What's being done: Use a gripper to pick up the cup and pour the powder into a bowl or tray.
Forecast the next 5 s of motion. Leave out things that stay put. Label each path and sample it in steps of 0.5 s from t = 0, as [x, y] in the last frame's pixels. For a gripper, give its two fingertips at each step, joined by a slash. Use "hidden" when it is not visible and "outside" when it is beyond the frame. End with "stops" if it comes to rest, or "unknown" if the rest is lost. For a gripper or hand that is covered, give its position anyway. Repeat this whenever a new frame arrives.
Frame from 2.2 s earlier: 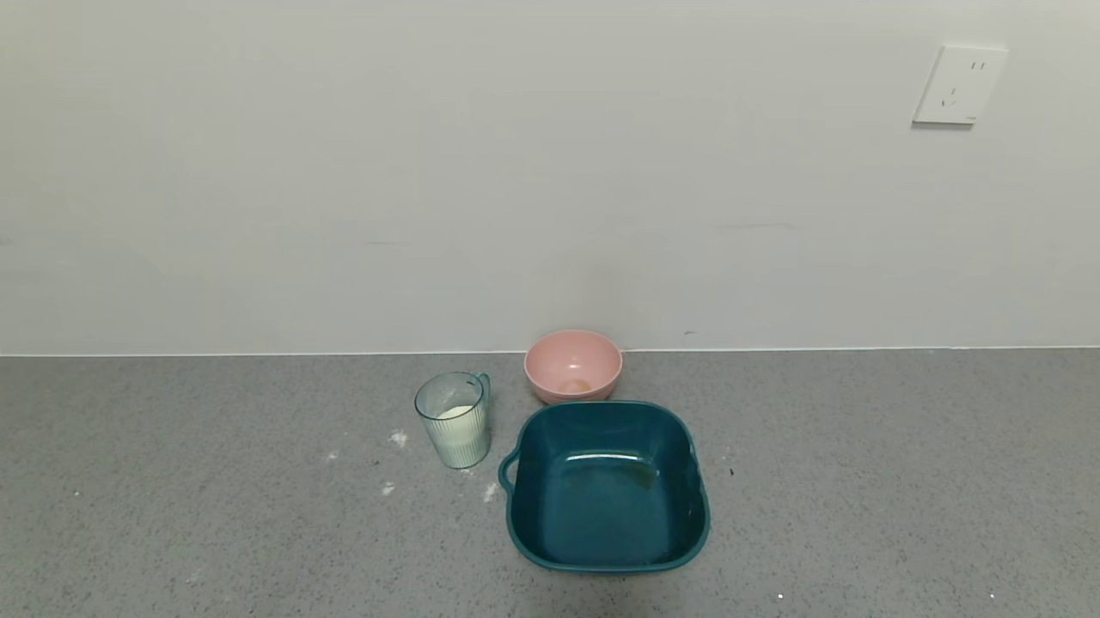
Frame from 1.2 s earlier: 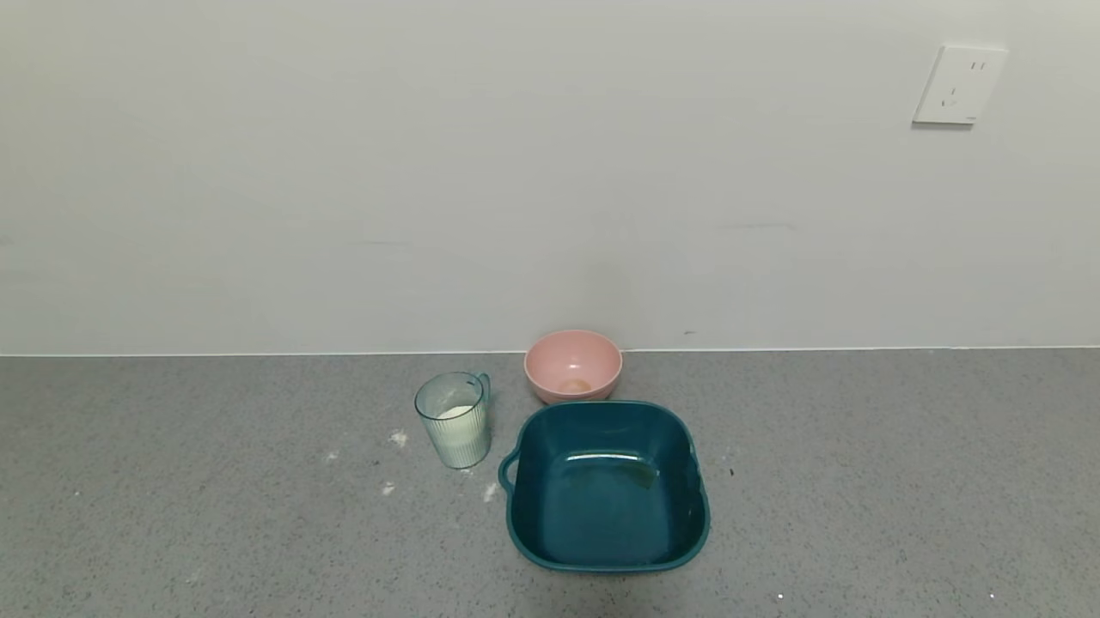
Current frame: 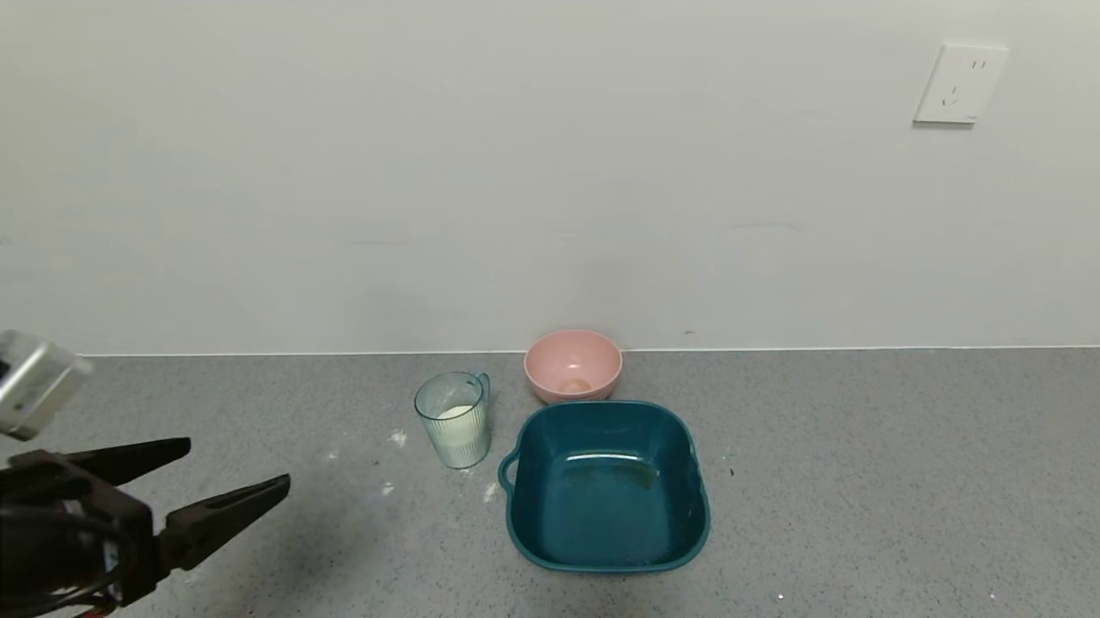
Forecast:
robot's left gripper: [173, 442]/[273, 475] [282, 468]/[362, 505] [342, 467]/[413, 500] [388, 444]/[454, 468] [405, 432]/[470, 452] [411, 430]/[477, 447] [418, 437]/[482, 451] [426, 425]/[490, 438] [430, 423]/[492, 436] [440, 423]/[486, 433] [438, 423]/[484, 432]

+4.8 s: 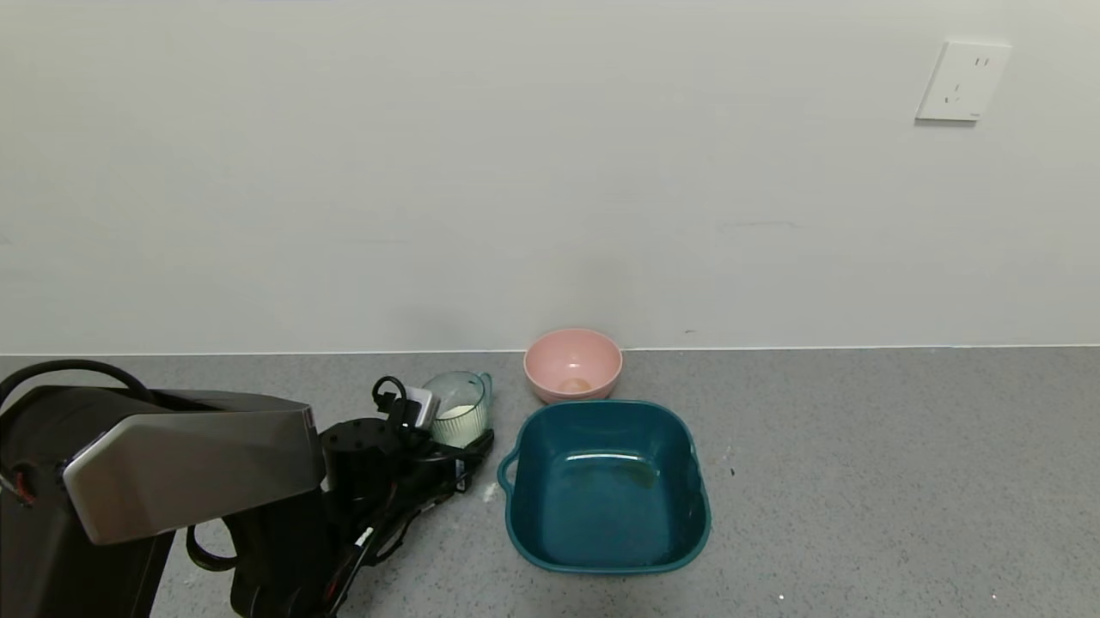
clear blue ribbed cup: [457, 417] [456, 417] [445, 393] [435, 344] [448, 332] [471, 335] [486, 351] [498, 369] [511, 386] [514, 395] [514, 397]
white powder: [459, 433] [457, 433] [445, 410] [435, 363] [445, 350] [464, 352] [477, 364] [489, 380] [504, 400] [512, 409] [517, 410]
robot's left gripper: [439, 423]/[484, 432] [438, 423]/[483, 432] [427, 411]/[474, 419] [405, 348]/[456, 366] [411, 326]/[461, 355] [432, 328]/[478, 369] [462, 331]/[498, 381] [471, 346]/[492, 400] [477, 351]/[489, 406] [484, 356]/[485, 411] [491, 353]/[483, 407]

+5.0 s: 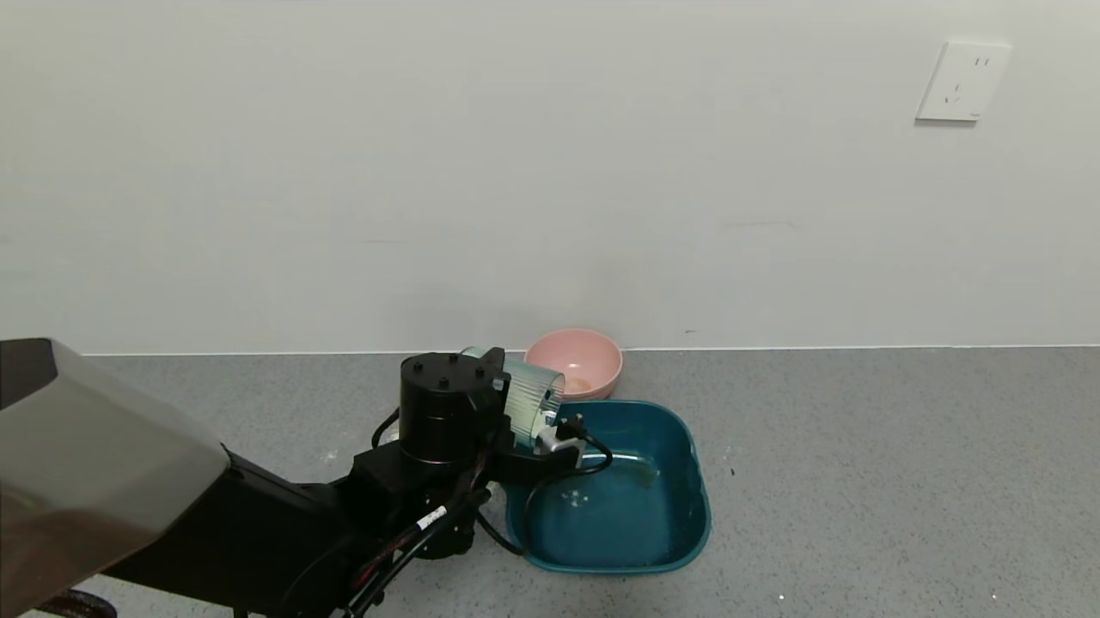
white powder: [517, 410] [530, 410] [563, 456] [573, 473] [577, 478] [580, 482] [585, 487] [595, 496] [599, 503] [601, 508] [603, 513]
robot's left gripper: [491, 353]/[483, 407] [507, 350]/[494, 404] [512, 351]/[494, 403] [514, 354]/[490, 405] [514, 357]/[487, 407] [518, 360]/[489, 410] [519, 361]/[490, 411] [516, 357]/[491, 408] [507, 363]/[498, 417] [491, 368]/[501, 423] [467, 365]/[497, 417]

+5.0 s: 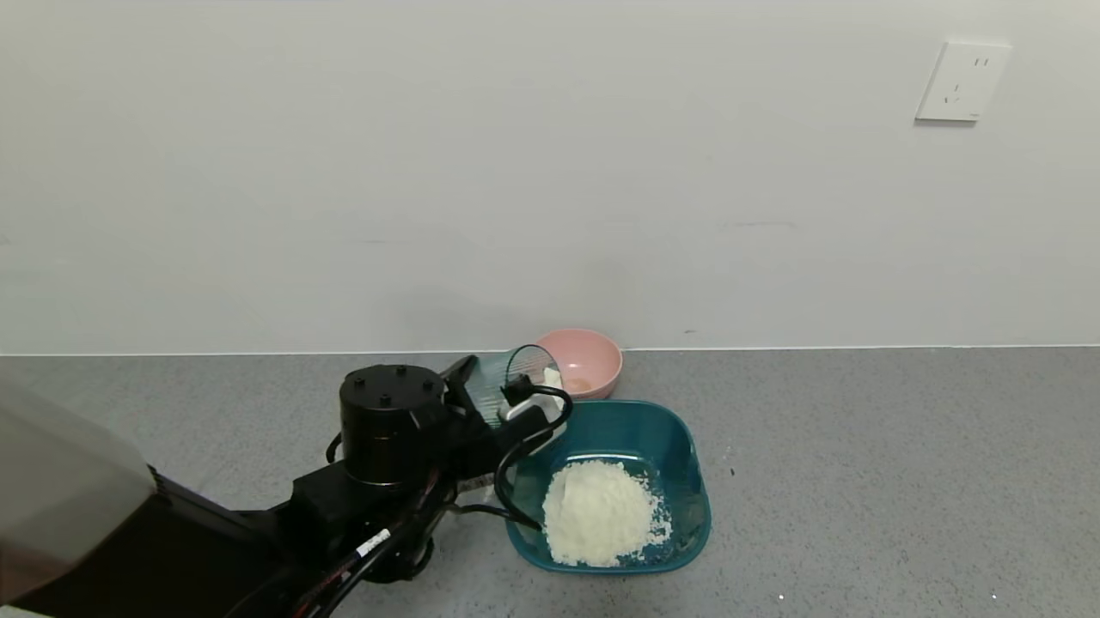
clear blue ribbed cup: [511, 388] [477, 359] [443, 344] [437, 349] [438, 360] [436, 368] [440, 387] [442, 397] [443, 406] stops
robot's left gripper: [467, 365]/[497, 417] [439, 352]/[487, 391] [422, 352]/[473, 374] [414, 356]/[465, 370] [419, 370]/[467, 382] [420, 380]/[464, 390] [424, 396]/[467, 405] [426, 404]/[471, 413] [421, 409]/[475, 421] [401, 412]/[461, 426] [350, 395]/[422, 411]

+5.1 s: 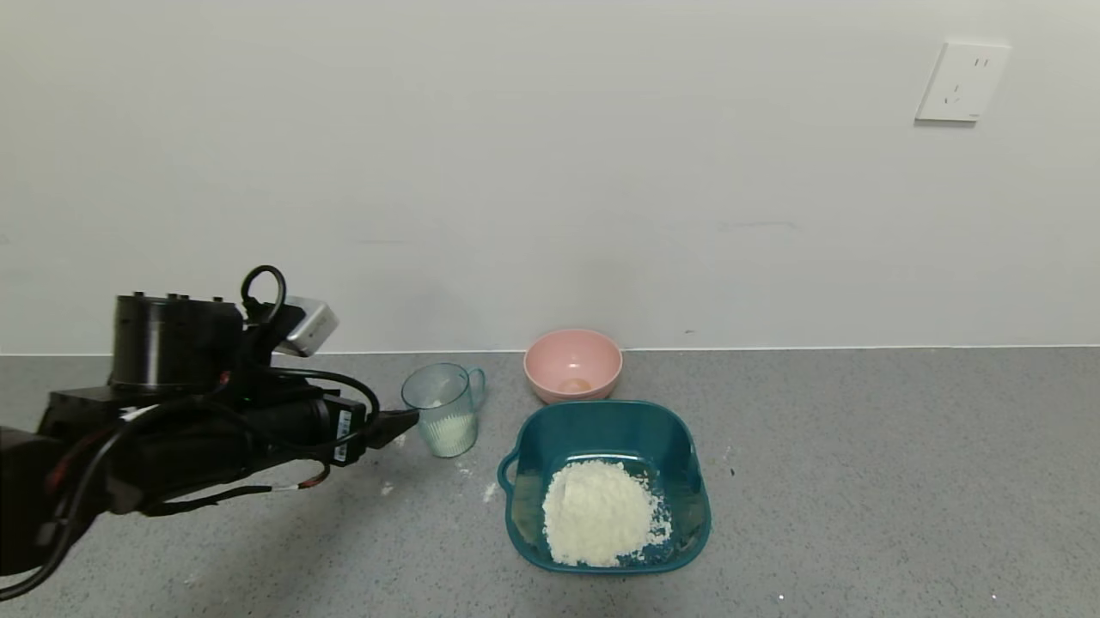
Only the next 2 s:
robot's left gripper: [328, 393]/[405, 411] [142, 395]/[262, 419] outside outside outside

